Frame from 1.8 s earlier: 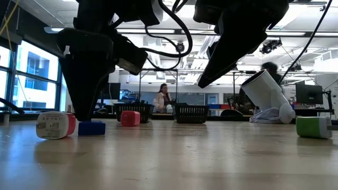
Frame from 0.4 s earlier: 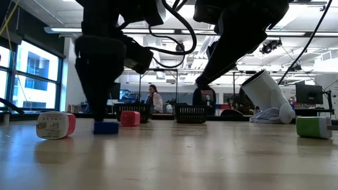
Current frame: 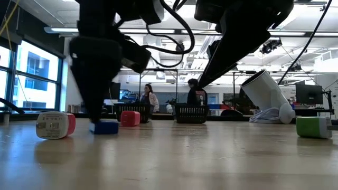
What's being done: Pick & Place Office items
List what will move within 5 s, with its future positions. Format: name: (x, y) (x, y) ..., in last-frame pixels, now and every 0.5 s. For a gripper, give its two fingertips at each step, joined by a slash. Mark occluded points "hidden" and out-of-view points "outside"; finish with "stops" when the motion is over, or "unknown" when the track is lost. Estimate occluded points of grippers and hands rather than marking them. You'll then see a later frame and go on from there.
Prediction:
small blue box: (104, 127) (100, 127) (100, 127) (100, 127) (100, 127) (100, 127) (100, 127) (100, 127) (100, 127) (110, 127) (111, 127)
robot's left gripper: (94, 121)/(93, 124) (91, 114)/(86, 118) (96, 110)/(94, 118) (95, 112)/(95, 117) (90, 114)/(80, 116) (103, 114)/(84, 117) (110, 115)/(90, 117) (109, 116)/(88, 117) (104, 121)/(82, 124) (101, 135)/(76, 142) (109, 133)/(88, 140)

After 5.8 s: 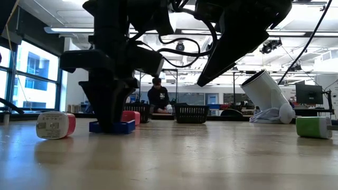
small blue box: (112, 127) (123, 112) (133, 89) (143, 66) (157, 49) (168, 35) (170, 25) (168, 23) (168, 28) (168, 22) (170, 22)
robot's left gripper: (116, 131)/(110, 133) (125, 114)/(121, 115) (149, 63)/(148, 61) (149, 64)/(148, 62) (151, 61)/(150, 61) (171, 33)/(173, 34) (170, 28)/(171, 29) (167, 26)/(169, 28) (168, 26)/(170, 30) (167, 19)/(169, 23) (170, 27)/(172, 32)
robot's right gripper: (207, 76)/(200, 86) (212, 87)/(208, 87) (200, 66)/(203, 62) (204, 36)/(211, 29) (215, 32)/(223, 27) (211, 27)/(219, 22) (187, 9)/(193, 11) (179, 14)/(185, 18) (175, 10)/(181, 16) (173, 19)/(180, 24) (170, 14)/(177, 20)

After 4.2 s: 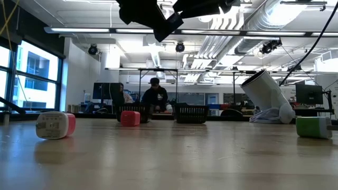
small blue box: (168, 27) (167, 18) (171, 24) (174, 22) (174, 20) (177, 26) (181, 33) (185, 41) (188, 55) (191, 68) (193, 77)
robot's left gripper: (168, 25)/(170, 29) (168, 17)/(170, 21) (173, 26)/(175, 32) (175, 19)/(177, 25) (173, 17)/(175, 23) (173, 18)/(174, 20) (171, 17)/(171, 19) (162, 11)/(163, 14) (160, 17)/(161, 20) (155, 40)/(156, 41) (150, 55)/(151, 56)
robot's right gripper: (174, 11)/(180, 18) (172, 18)/(179, 24) (168, 14)/(176, 21) (167, 12)/(175, 20) (169, 16)/(173, 21) (170, 20)/(172, 22) (172, 23)/(174, 24) (177, 38)/(178, 38) (181, 54)/(183, 54) (184, 66)/(185, 66) (187, 75)/(188, 76)

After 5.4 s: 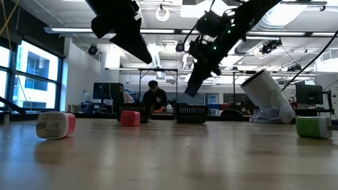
small blue box: (195, 85) (191, 94) (187, 101) (184, 107) (182, 110) stops
robot's left gripper: (151, 60)/(151, 61) (150, 61)/(150, 62) (149, 62)/(150, 63) (149, 62)/(149, 63) (144, 65)/(144, 66) (131, 71)/(131, 73) (104, 92)/(104, 94) (107, 99)/(107, 101) (115, 105)/(115, 109) (122, 103)/(121, 110) (121, 101)/(121, 108)
robot's right gripper: (189, 84)/(190, 84) (185, 93)/(187, 93) (183, 100)/(185, 100) (178, 102)/(180, 103) (175, 100)/(182, 105) (173, 71)/(179, 78) (183, 36)/(185, 48) (201, 37)/(201, 50) (230, 56)/(229, 64) (242, 57)/(239, 64) (242, 57)/(239, 64)

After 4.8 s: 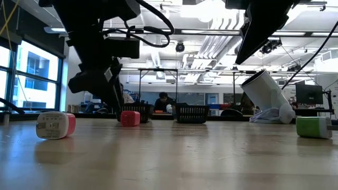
robot's left gripper: (121, 100)/(120, 108) (122, 105)/(122, 111) (129, 108)/(129, 113) (138, 104)/(138, 108) (146, 99)/(146, 102) stops
robot's right gripper: (242, 57)/(239, 64) (246, 58)/(242, 66) (259, 62)/(257, 70) (309, 60)/(306, 71) (305, 73)/(305, 82) (299, 81)/(300, 91) (304, 93)/(303, 100) (309, 103)/(308, 108) (316, 115)/(315, 118) (322, 136)/(319, 136) (324, 142)/(321, 141)

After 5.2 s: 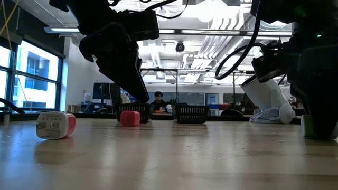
green and white charger: (320, 127) (283, 102) (247, 72) (219, 30) (209, 18) (203, 7) (202, 5) (202, 3) (207, 5) (211, 4) (213, 1)
robot's left gripper: (148, 100)/(147, 101) (148, 100)/(147, 101) (145, 101)/(144, 103) (175, 70)/(179, 73) (183, 38)/(189, 42) (183, 32)/(186, 41) (186, 10)/(188, 21) outside/(191, 4) outside outside outside
robot's right gripper: (323, 142)/(320, 141) (280, 126)/(280, 125) (238, 75)/(240, 78) (211, 35)/(213, 41) (202, 24)/(204, 31) (195, 6)/(195, 17) outside/(190, 10) outside/(189, 12) (199, 12)/(197, 25) outside/(204, 7) outside/(205, 0)

